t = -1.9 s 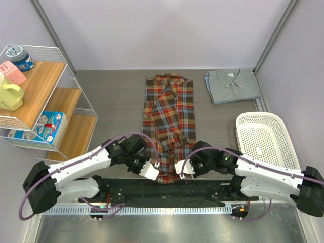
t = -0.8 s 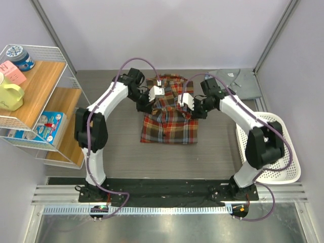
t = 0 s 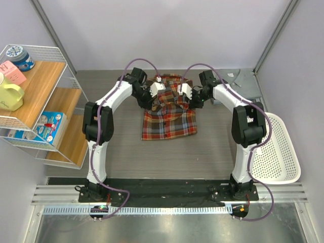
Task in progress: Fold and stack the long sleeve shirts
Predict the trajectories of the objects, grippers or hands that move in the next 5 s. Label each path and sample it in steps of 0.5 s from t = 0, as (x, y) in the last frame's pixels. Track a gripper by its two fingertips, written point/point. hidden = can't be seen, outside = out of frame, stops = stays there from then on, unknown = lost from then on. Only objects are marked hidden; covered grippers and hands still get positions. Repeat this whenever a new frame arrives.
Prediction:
robot's left gripper: (151, 109)/(151, 109) (141, 102)/(147, 108) (157, 94)/(165, 101) (170, 101)/(177, 107) (168, 104)/(172, 107) (166, 102)/(174, 108) (139, 111)/(148, 114) (138, 130)/(146, 131) (144, 133)/(145, 133) (138, 126)/(143, 127) (154, 114)/(155, 115)
robot's right gripper: (190, 107)/(190, 107) (195, 101)/(202, 93) (191, 119)/(199, 121) (187, 122)/(193, 126) (189, 135)/(193, 137) (190, 134)/(196, 138) (192, 132)/(196, 134) (195, 140)/(195, 140) (196, 140)/(196, 140) (198, 134)/(203, 135) (188, 117)/(191, 117)

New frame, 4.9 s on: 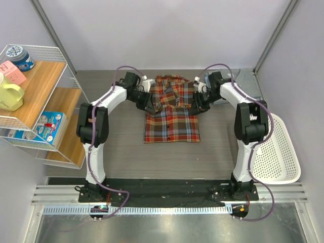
red plaid shirt: (172, 110) (172, 110) (172, 110) (172, 110) (172, 111) (173, 112) (173, 111) (174, 110) (174, 110) (171, 117) (168, 126)
robot's left gripper: (153, 112)/(155, 112) (150, 108)/(153, 108) (148, 107)/(153, 107) (162, 134)/(170, 131) (157, 138)/(163, 133) (159, 147)/(165, 142) (170, 133)/(175, 134) (179, 131)/(186, 128) (165, 109)/(171, 106) (155, 114)/(162, 111) (142, 119)/(152, 121)
robot's right gripper: (189, 115)/(191, 115) (189, 125)/(191, 125) (185, 118)/(189, 119) (174, 133)/(181, 136) (180, 133)/(186, 139) (180, 137)/(184, 143) (187, 121)/(191, 127) (191, 113)/(197, 119) (187, 104)/(192, 109) (184, 110)/(188, 114) (185, 121)/(190, 124)

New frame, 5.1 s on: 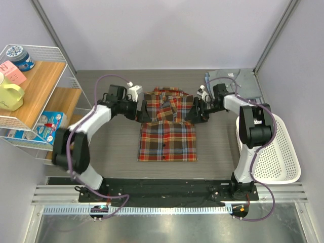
red plaid shirt: (168, 126) (168, 126) (168, 126) (168, 129) (169, 134) (170, 135) (171, 129) (171, 128) (172, 141) (172, 146) (170, 148)
robot's left gripper: (140, 117)/(152, 121) (152, 145)/(154, 165) (159, 149)/(160, 166) (159, 158)/(159, 159) (165, 166)/(165, 167) (166, 144)/(166, 144) (160, 108)/(162, 113) (155, 110)/(160, 117) (152, 132)/(155, 139) (161, 116)/(163, 127) (165, 128)/(164, 136)
robot's right gripper: (185, 120)/(190, 123) (169, 128)/(173, 127) (167, 130)/(171, 129) (167, 132)/(170, 131) (167, 137)/(171, 136) (169, 113)/(173, 112) (178, 104)/(183, 104) (174, 105)/(178, 104) (178, 123)/(181, 122) (179, 116)/(183, 115) (177, 122)/(180, 121)

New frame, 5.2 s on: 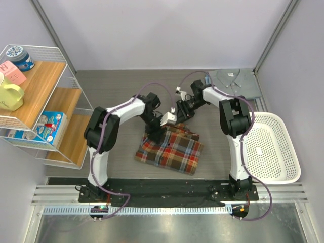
robot's left gripper: (160, 137)/(159, 143) (159, 135)/(160, 144) (160, 140)/(160, 140) (156, 135)/(156, 135) (154, 130)/(154, 131) (158, 119)/(160, 127) (165, 126)/(166, 135) (165, 136)/(167, 139) (163, 133)/(165, 140) (164, 135)/(164, 136) (166, 129)/(166, 130)
robot's right gripper: (175, 124)/(178, 123) (173, 129)/(176, 128) (176, 130)/(176, 130) (177, 130)/(177, 130) (177, 128)/(178, 127) (183, 121)/(187, 120) (185, 121)/(189, 121) (185, 129)/(189, 129) (177, 119)/(178, 119) (168, 133)/(169, 133) (171, 136)/(171, 136)

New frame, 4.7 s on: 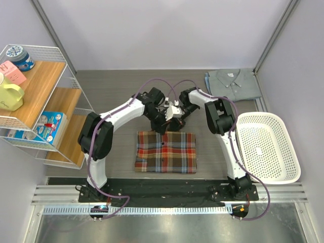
red plaid shirt: (166, 152) (166, 149) (167, 145) (167, 145) (167, 144) (167, 139) (167, 138) (168, 138) (168, 138) (165, 136) (164, 144)
robot's left gripper: (164, 134)/(164, 134) (165, 130)/(165, 130) (159, 115)/(161, 122) (149, 121)/(152, 129) (143, 128)/(144, 130) (145, 124)/(145, 124) (133, 125)/(141, 127) (138, 146)/(145, 142) (140, 148)/(143, 146) (136, 141)/(144, 138) (129, 127)/(138, 124)
robot's right gripper: (169, 134)/(170, 135) (171, 136)/(172, 136) (176, 122)/(180, 121) (187, 123)/(191, 119) (189, 128)/(189, 127) (190, 124)/(190, 124) (189, 121)/(194, 120) (178, 123)/(182, 122) (174, 129)/(178, 129) (166, 130)/(169, 123) (170, 132)/(169, 120)

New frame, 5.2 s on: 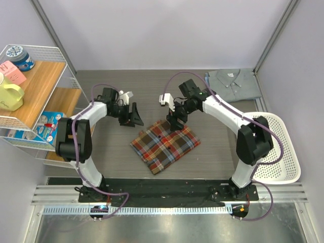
red plaid shirt: (165, 146) (165, 146) (165, 144) (158, 126) (151, 110) (161, 129) (167, 135) (168, 139) (169, 144) stops
robot's left gripper: (135, 126)/(143, 124) (145, 125)/(151, 124) (154, 132)/(157, 130) (151, 113)/(152, 113) (155, 102)/(155, 102) (176, 141)/(177, 143) (173, 119)/(177, 127) (154, 143)/(154, 144) (173, 141)/(175, 144) (148, 120)/(152, 124) (146, 144)/(147, 145)
robot's right gripper: (171, 131)/(172, 119) (176, 149)/(179, 142) (178, 148)/(181, 141) (183, 135)/(189, 130) (195, 124)/(203, 123) (201, 129)/(208, 129) (201, 134)/(209, 136) (192, 136)/(195, 136) (180, 111)/(186, 109) (195, 135)/(202, 133) (196, 138)/(196, 138)

